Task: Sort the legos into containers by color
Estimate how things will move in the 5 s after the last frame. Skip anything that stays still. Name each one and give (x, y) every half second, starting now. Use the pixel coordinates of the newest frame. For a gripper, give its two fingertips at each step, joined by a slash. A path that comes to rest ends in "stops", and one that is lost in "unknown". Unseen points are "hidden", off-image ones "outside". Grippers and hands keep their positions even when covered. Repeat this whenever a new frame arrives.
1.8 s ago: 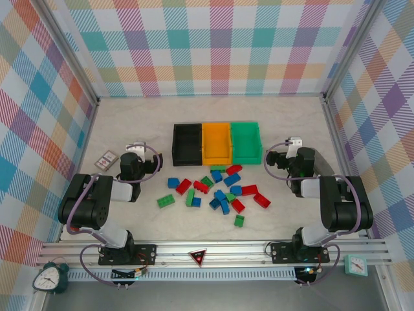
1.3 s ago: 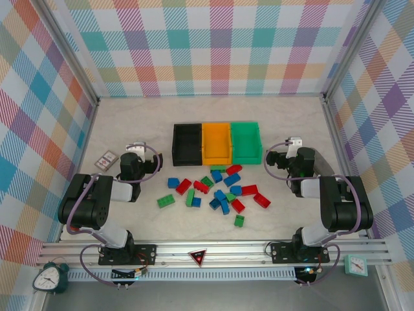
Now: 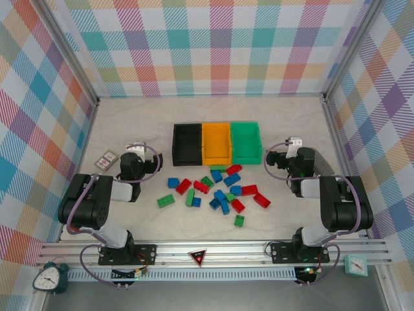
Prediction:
red lego brick: (250, 190) (250, 190) (250, 190) (250, 190) (250, 190) (254, 189) (258, 188) (258, 182) (257, 178) hidden (244, 141)
robot's left gripper: (136, 154)/(157, 154) (132, 149)/(154, 148) (135, 146)/(155, 140) (143, 158)/(160, 150) (144, 158)/(162, 151) (144, 158)/(162, 151) (145, 158)/(162, 151) stops
robot's right gripper: (270, 150)/(291, 149) (273, 146)/(294, 146) (252, 161)/(268, 164) (238, 191)/(252, 190) (244, 188)/(259, 187) (249, 188)/(264, 188) (250, 185)/(267, 186) (251, 190)/(265, 191) (245, 167)/(258, 168) (239, 144)/(255, 145) (252, 187)/(268, 188)

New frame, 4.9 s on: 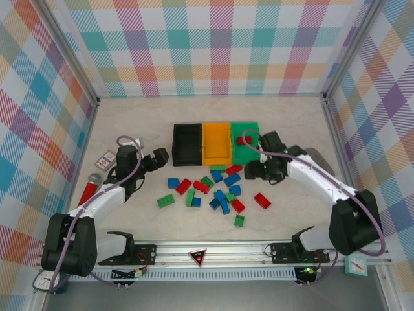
red lego brick: (262, 200) (261, 200) (260, 199) (260, 199) (257, 187) hidden (246, 148) stops
robot's left gripper: (147, 159)/(165, 152) (148, 159)/(165, 152) (148, 159)/(165, 152) (148, 159)/(165, 152) (148, 159)/(165, 152) (148, 159)/(166, 152) (148, 159)/(166, 152) (140, 158)/(159, 150) (142, 174)/(161, 166) (164, 190)/(184, 188) (184, 183)/(205, 186)
robot's right gripper: (249, 175)/(265, 175) (254, 202)/(270, 204) (254, 201)/(261, 201) (252, 200)/(261, 201) (250, 189)/(257, 189) (244, 150)/(252, 150) (243, 155)/(256, 155) (246, 166)/(258, 166) stops

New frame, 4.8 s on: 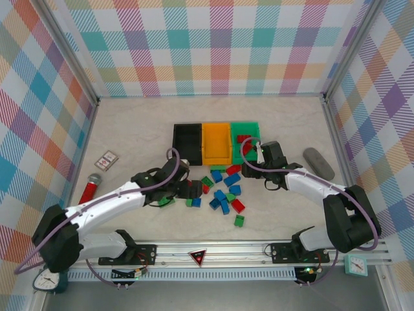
red lego brick: (201, 187) hidden hidden hidden hidden hidden (243, 151) (246, 153) stops
robot's left gripper: (177, 187)/(198, 189) (192, 185)/(212, 191) (194, 183)/(212, 192) (195, 185)/(210, 192) (196, 182)/(209, 188) (215, 147)/(230, 152) (239, 136)/(254, 141) (228, 146)/(247, 154) (205, 172)/(224, 178) (183, 177)/(200, 180) (180, 179)/(194, 184)
robot's right gripper: (244, 168)/(256, 168) (244, 168)/(256, 168) (244, 168)/(256, 167) (244, 168)/(256, 167) (244, 168)/(256, 167) (257, 166)/(269, 168) (259, 165)/(271, 168) (257, 165)/(268, 168) (255, 165)/(266, 168) stops

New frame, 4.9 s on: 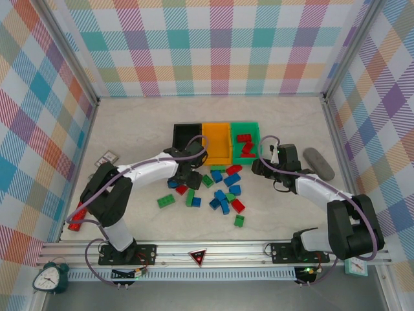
red lego brick: (184, 187) (184, 187) (184, 187) (191, 176) (217, 152) (241, 136) (242, 141) (239, 145) (239, 145) (238, 142) (237, 140)
robot's left gripper: (180, 180)/(194, 184) (182, 180)/(192, 185) (184, 181)/(190, 184) (187, 173)/(193, 176) (221, 135)/(227, 137) (242, 124)/(249, 125) (232, 132)/(244, 134) (203, 148)/(217, 149) (178, 162)/(192, 162) (171, 166)/(184, 166) (178, 162)/(190, 161)
robot's right gripper: (254, 166)/(265, 168) (254, 166)/(265, 168) (254, 166)/(265, 168) (254, 166)/(265, 168) (255, 164)/(267, 167) (257, 162)/(269, 165) (256, 164)/(267, 167) (254, 165)/(265, 168) (246, 168)/(257, 169) (239, 161)/(249, 162) (232, 165)/(243, 165)

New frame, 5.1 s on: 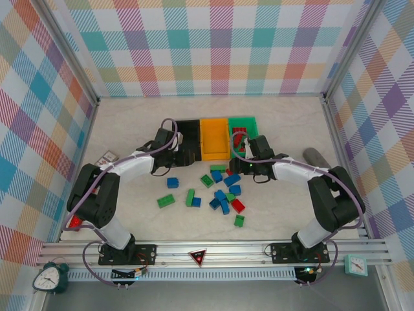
red lego brick: (234, 170) (234, 170) (232, 170) (232, 170) (236, 171) (238, 171) (239, 172) (239, 172) (240, 169) (243, 158) (245, 141)
robot's left gripper: (179, 160)/(191, 158) (174, 165)/(187, 164) (173, 167)/(185, 166) (172, 163)/(185, 163) stops
robot's right gripper: (232, 167)/(243, 167) (228, 166)/(240, 167) (230, 168)/(243, 169) (226, 167)/(240, 168) (232, 168)/(240, 169) (235, 169)/(241, 169) (232, 171)/(242, 170) (233, 171)/(241, 171) (234, 168)/(240, 168) (241, 150)/(247, 150) (240, 129)/(247, 129)

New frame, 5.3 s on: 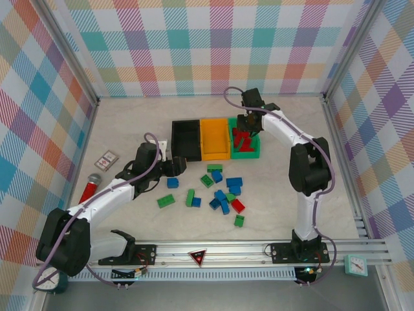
robot's right gripper: (241, 127)/(250, 126) (239, 146)/(251, 145) (244, 183)/(255, 182) (244, 197)/(255, 196) (242, 201)/(254, 199) (237, 206)/(248, 203) (234, 209)/(245, 205) (234, 210)/(244, 206) (237, 195)/(244, 193) (244, 151)/(251, 152) (236, 139)/(243, 139)

